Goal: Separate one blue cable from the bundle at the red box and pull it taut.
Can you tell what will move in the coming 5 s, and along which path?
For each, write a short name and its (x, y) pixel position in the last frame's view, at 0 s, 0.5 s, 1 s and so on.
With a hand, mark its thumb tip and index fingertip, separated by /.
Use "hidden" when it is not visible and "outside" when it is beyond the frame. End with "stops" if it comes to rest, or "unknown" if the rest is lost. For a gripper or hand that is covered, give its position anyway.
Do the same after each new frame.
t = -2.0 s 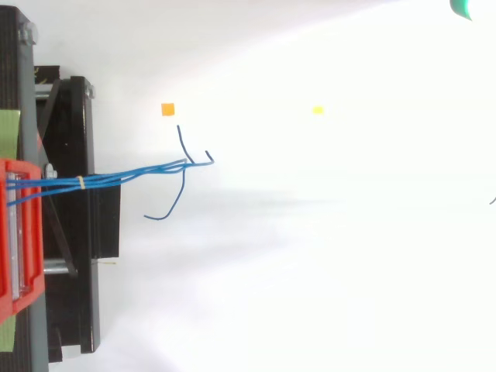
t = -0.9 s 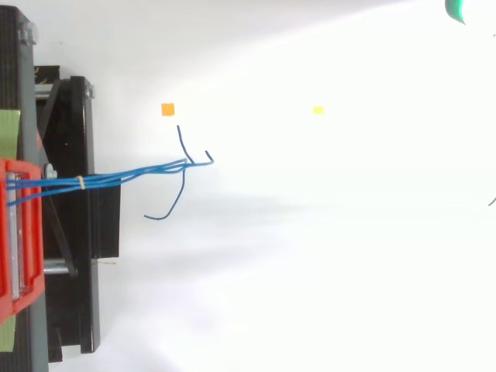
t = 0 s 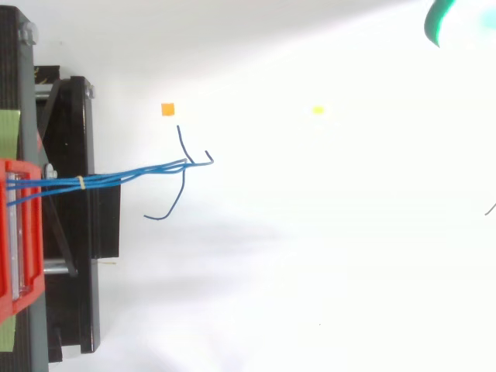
robot hand with glowing fingertips: (494, 97)/(451, 49) (494, 139)/(416, 91) (494, 153)/(404, 107) (433, 165)/(339, 139) (418, 158)/(325, 128) (410, 155)/(319, 123) (377, 155)/(301, 132) (366, 156)/(290, 131) (361, 142)/(289, 114) (349, 135)/(281, 106) (300, 136)/(241, 111)

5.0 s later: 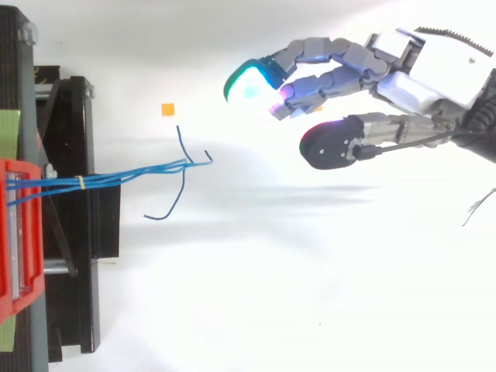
blue cable with long hooked end: (128, 173) (128, 173) (128, 173) (128, 173) (128, 173) (123, 178) (117, 187) (119, 189) (122, 184) (124, 181) (124, 180)
blue cable with short bent end: (112, 182) (112, 182) (112, 182) (112, 182) (112, 182) (106, 188) (100, 198) (102, 201) (107, 196) (109, 193) (109, 192)
blue cable with angled end: (117, 177) (117, 177) (117, 177) (117, 177) (116, 177) (110, 184) (103, 193) (105, 196) (111, 192) stops
small tan rubber band: (81, 183) (81, 183) (81, 183) (81, 183) (81, 183) (80, 186) (80, 191) stops
robot hand with glowing fingertips: (300, 136)/(241, 111) (295, 123)/(233, 91) (293, 128)/(232, 93) (230, 144)/(183, 126) (201, 152)/(157, 129) (180, 172)/(133, 141) (156, 197)/(106, 165) (153, 205)/(100, 175) (133, 220)/(76, 188) (121, 233)/(65, 204) (116, 237)/(70, 214)

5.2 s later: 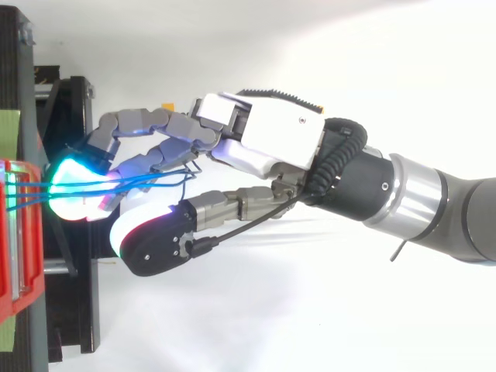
robot hand with glowing fingertips: (115, 236)/(73, 216) (120, 219)/(81, 209) (121, 235)/(82, 224) (120, 241)/(85, 233) (119, 232)/(85, 229) (119, 226)/(85, 227) (119, 223)/(85, 226) (119, 221)/(85, 225) (117, 219)/(82, 226) (114, 217)/(81, 226) (114, 209)/(86, 225)

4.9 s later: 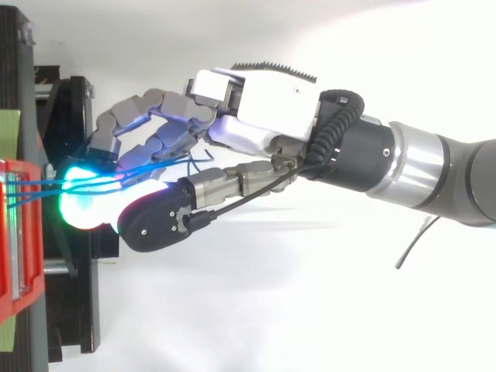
blue cable with short bent end: (113, 184) (115, 177) (117, 174) (118, 177) (120, 183) (121, 187) (125, 188) (123, 190) (123, 200) (127, 216) (132, 235)
blue cable with angled end: (116, 186) (118, 181) (119, 182) (119, 187) (119, 195) (118, 205) (116, 221) (115, 237) (114, 249) (112, 259) (108, 275)
small tan rubber band: (84, 188) (85, 182) (88, 180) (95, 183) (104, 191) (110, 198) (116, 209) (119, 219) (119, 226) (118, 231) (126, 250)
robot hand with glowing fingertips: (115, 213)/(84, 226) (109, 194)/(95, 221) (113, 184)/(100, 213) (110, 179)/(104, 212) (112, 187)/(104, 216) (116, 198)/(106, 220) (125, 220)/(109, 221) (129, 217)/(109, 221) (127, 213)/(109, 222) (125, 219)/(110, 222) (129, 235)/(112, 227)

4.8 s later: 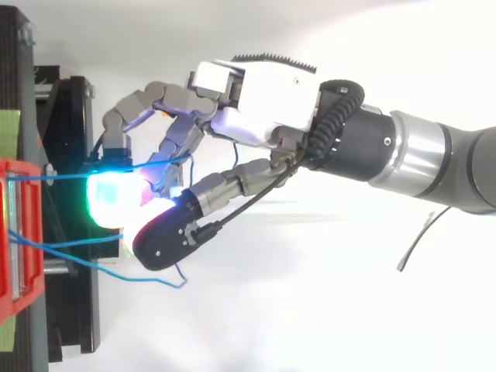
blue cable with short bent end: (132, 233) (132, 237) (131, 239) (131, 240) (134, 242) (136, 244) (136, 243) (135, 239) (130, 236) (128, 229) (125, 219)
blue cable with angled end: (109, 272) (107, 278) (109, 272) (116, 253) (119, 255) (122, 256) (121, 258) (117, 261) (116, 254) (120, 243) (120, 234)
small tan rubber band: (126, 248) (126, 252) (127, 253) (128, 250) (131, 252) (135, 253) (134, 255) (130, 256) (127, 251) (126, 240) (125, 229)
robot hand with glowing fingertips: (129, 232)/(111, 225) (129, 238)/(114, 229) (130, 243)/(115, 233) (132, 245)/(113, 234) (131, 237)/(111, 236) (131, 229)/(109, 238) (135, 237)/(109, 239) (143, 260)/(112, 240) (144, 262)/(105, 239) (136, 235)/(98, 237) (134, 222)/(99, 228)

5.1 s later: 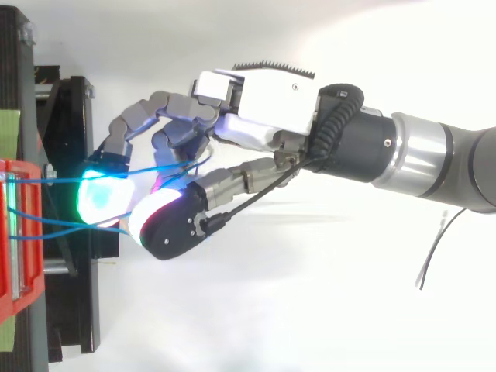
blue cable with long hooked end: (130, 172) (130, 171) (130, 173) (131, 174) (133, 171) (136, 167) (138, 163) (141, 159) (144, 155) (144, 151) (144, 150)
blue cable with short bent end: (122, 216) (107, 238) stops
blue cable with angled end: (119, 231) (115, 243) stops
small tan rubber band: (124, 226) (119, 242) stops
robot hand with glowing fingertips: (135, 223)/(99, 223) (152, 240)/(99, 216) (136, 177)/(105, 205) (143, 193)/(124, 214) (141, 180)/(130, 213) (147, 177)/(138, 211) (153, 169)/(143, 208) (153, 171)/(141, 204) (159, 180)/(147, 203) (166, 175)/(153, 196) (168, 165)/(154, 191)

